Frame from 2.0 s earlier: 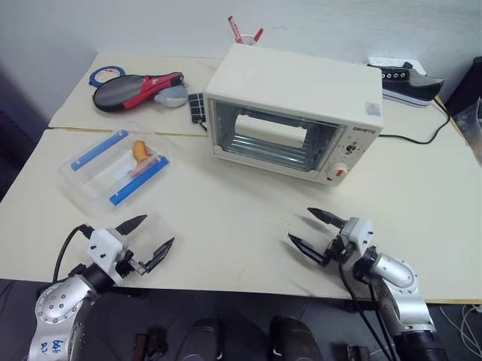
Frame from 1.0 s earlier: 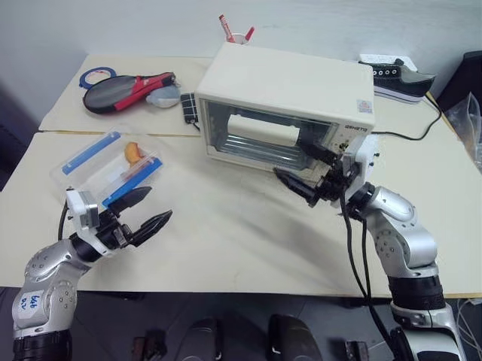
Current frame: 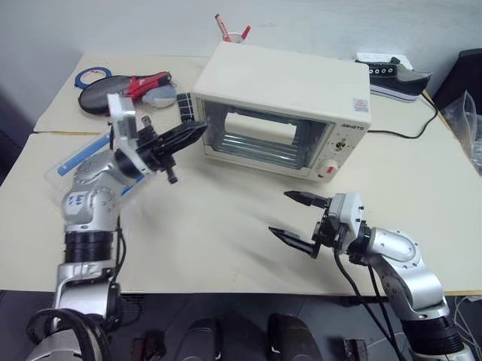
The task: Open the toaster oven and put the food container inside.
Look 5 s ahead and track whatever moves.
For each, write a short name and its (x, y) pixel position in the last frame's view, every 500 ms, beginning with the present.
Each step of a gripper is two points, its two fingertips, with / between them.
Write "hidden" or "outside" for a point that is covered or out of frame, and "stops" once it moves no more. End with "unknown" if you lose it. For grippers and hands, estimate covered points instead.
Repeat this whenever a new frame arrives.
glass toaster oven door: (261, 136) (266, 137) (261, 145) (254, 162) (254, 171) (256, 193) (251, 195) (254, 194) (249, 196) (245, 196) (244, 197)
clear food container with blue clips: (102, 169) (108, 167) (106, 168) (105, 168) (106, 168) (113, 166) (108, 168) (112, 167) (105, 169) (102, 171) (99, 172)
left gripper: (205, 122)/(207, 126) (177, 148)/(191, 164) (174, 148)/(190, 167) (178, 136)/(187, 146) (204, 140)/(205, 143) (195, 178)/(199, 181) (118, 189)/(141, 201) (39, 223)/(42, 228) (52, 173)/(54, 179) (82, 183)/(84, 188) (79, 188)/(81, 192)
right gripper: (283, 193)/(268, 228) (294, 156)/(271, 186) (293, 154)/(271, 184) (285, 184)/(268, 219) (293, 197)/(275, 231) (326, 234)/(307, 267) (302, 202)/(287, 241) (277, 189)/(268, 232) (277, 195)/(269, 238) (278, 201)/(269, 243) (280, 200)/(270, 242)

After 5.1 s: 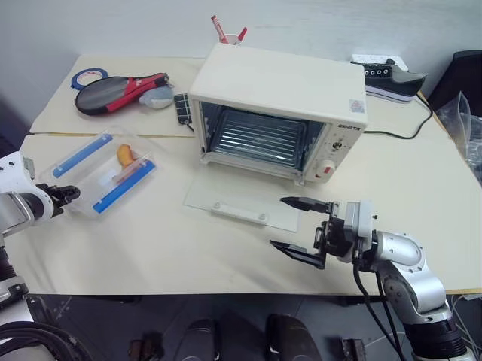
glass toaster oven door: (244, 197) (246, 196) (248, 196) (246, 196) (248, 196) (246, 196) (250, 194) (250, 194) (246, 196) (247, 196) (251, 173)
clear food container with blue clips: (99, 172) (99, 168) (144, 157) (244, 175) (255, 178) (253, 178) (259, 170) (265, 139) (263, 134) stops
left gripper: (78, 190)/(81, 193) (66, 179)/(68, 182) (107, 159)/(108, 162) (207, 163)/(208, 166) (213, 157)/(215, 161) (182, 167)/(189, 173) (221, 201)/(222, 203) (238, 157)/(239, 160) (217, 160)/(221, 167) (163, 188)/(175, 218) (161, 173)/(177, 201)
right gripper: (280, 199)/(270, 241) (289, 198)/(279, 239) (317, 202)/(302, 239) (346, 208)/(320, 241) (339, 216)/(314, 247) (310, 245)/(302, 267) (282, 219)/(282, 222) (292, 174)/(292, 177) (303, 187)/(303, 190) (316, 221)/(316, 224) (306, 193)/(306, 196)

